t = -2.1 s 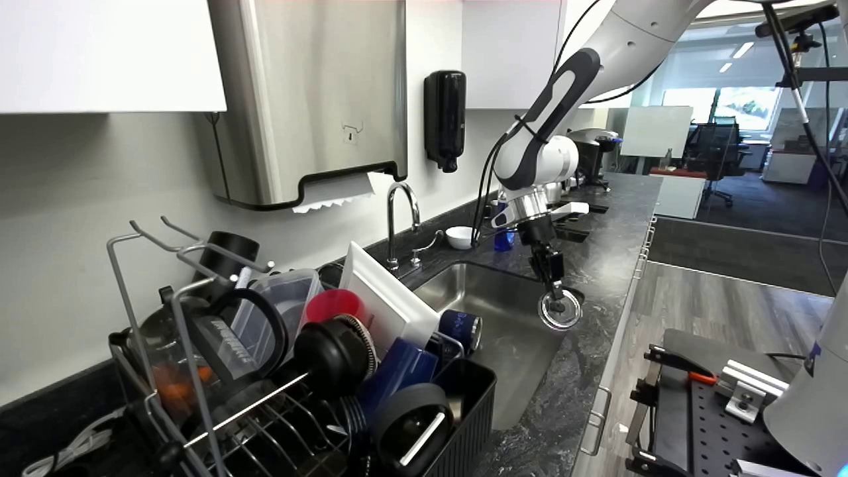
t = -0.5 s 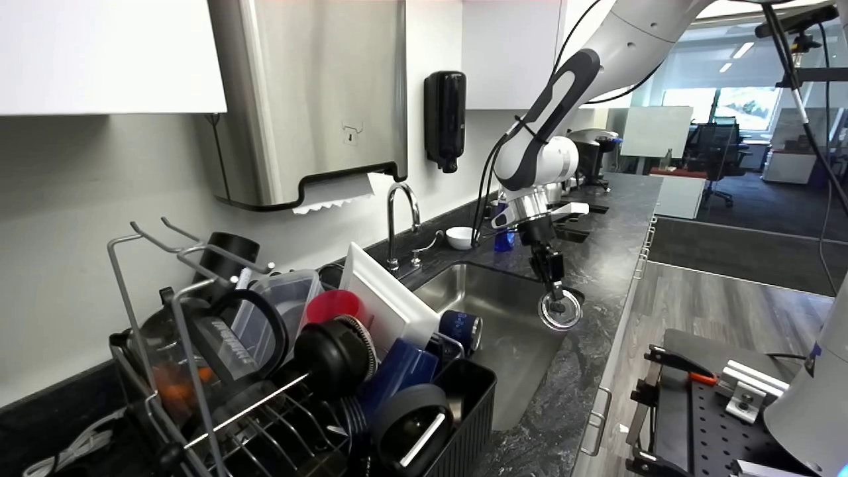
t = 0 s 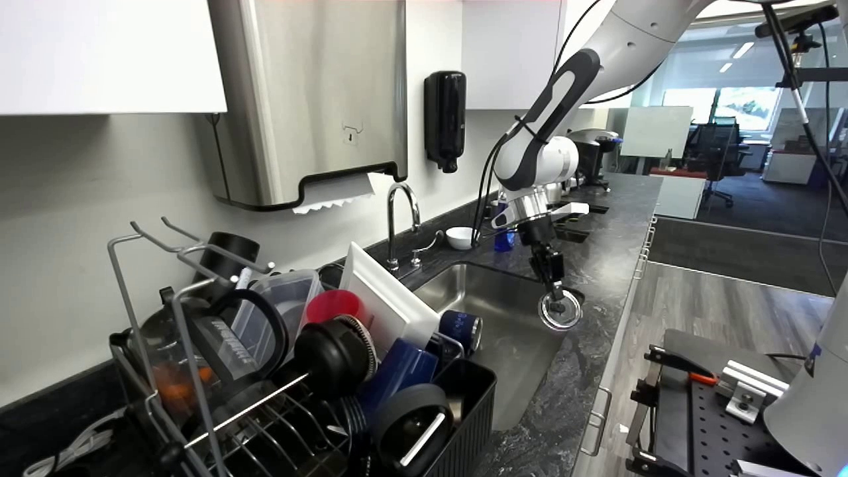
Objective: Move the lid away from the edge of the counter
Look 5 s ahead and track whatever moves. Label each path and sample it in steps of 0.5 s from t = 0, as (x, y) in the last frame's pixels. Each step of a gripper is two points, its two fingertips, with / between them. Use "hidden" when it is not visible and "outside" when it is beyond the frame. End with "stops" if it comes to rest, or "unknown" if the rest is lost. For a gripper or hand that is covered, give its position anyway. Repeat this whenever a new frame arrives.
clear round lid: (560, 310) (560, 310) (560, 310) (560, 310) (560, 310) (560, 310) (560, 310) (560, 310) (559, 310) (553, 299) (534, 265)
gripper: (554, 297)/(559, 298) (554, 297)/(559, 298) (554, 297)/(559, 298) (554, 297)/(559, 298) (554, 297)/(559, 298) (554, 297)/(559, 298) (554, 297)/(559, 298) (554, 297)/(559, 298) (554, 297)/(559, 298) (548, 290)/(553, 291) (529, 249)/(534, 251)

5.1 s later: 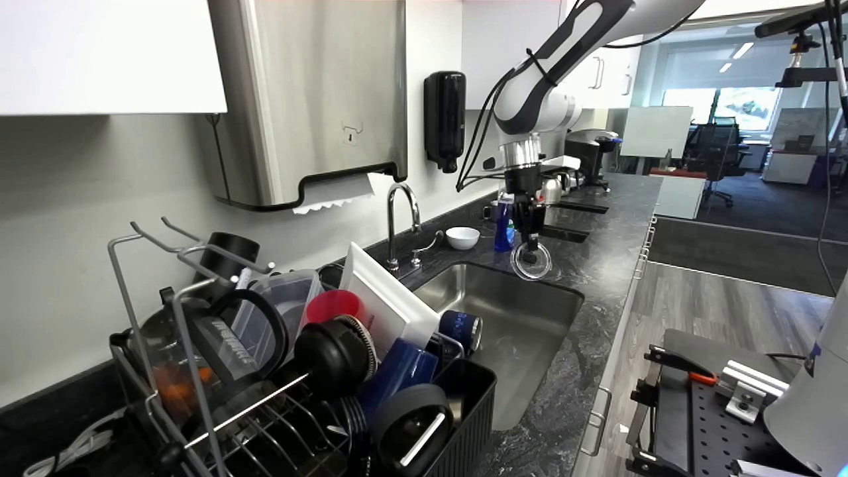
clear round lid: (531, 261) (528, 266) (526, 256) (531, 255) (536, 255) (539, 251) (541, 245) hidden hidden hidden hidden
gripper: (528, 248)/(533, 249) (527, 252)/(531, 256) (526, 242)/(528, 248) (532, 232)/(533, 239) (534, 236)/(534, 244) (537, 241)/(536, 250) (542, 232)/(540, 241) (545, 234)/(543, 242) (540, 239)/(538, 248) (538, 245)/(536, 254) (535, 245)/(533, 254)

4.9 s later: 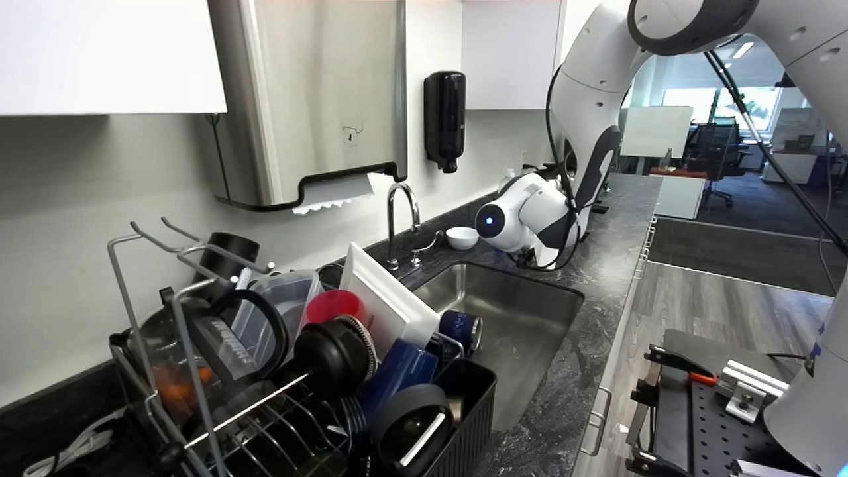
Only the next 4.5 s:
gripper: (535, 246)/(533, 254) (534, 244)/(532, 252) (532, 246)/(530, 254) (532, 246)/(530, 254) (533, 241)/(530, 258) (532, 235)/(527, 264) (523, 237)/(518, 266) (513, 243)/(508, 272) (518, 251)/(514, 279) (519, 258)/(517, 282)

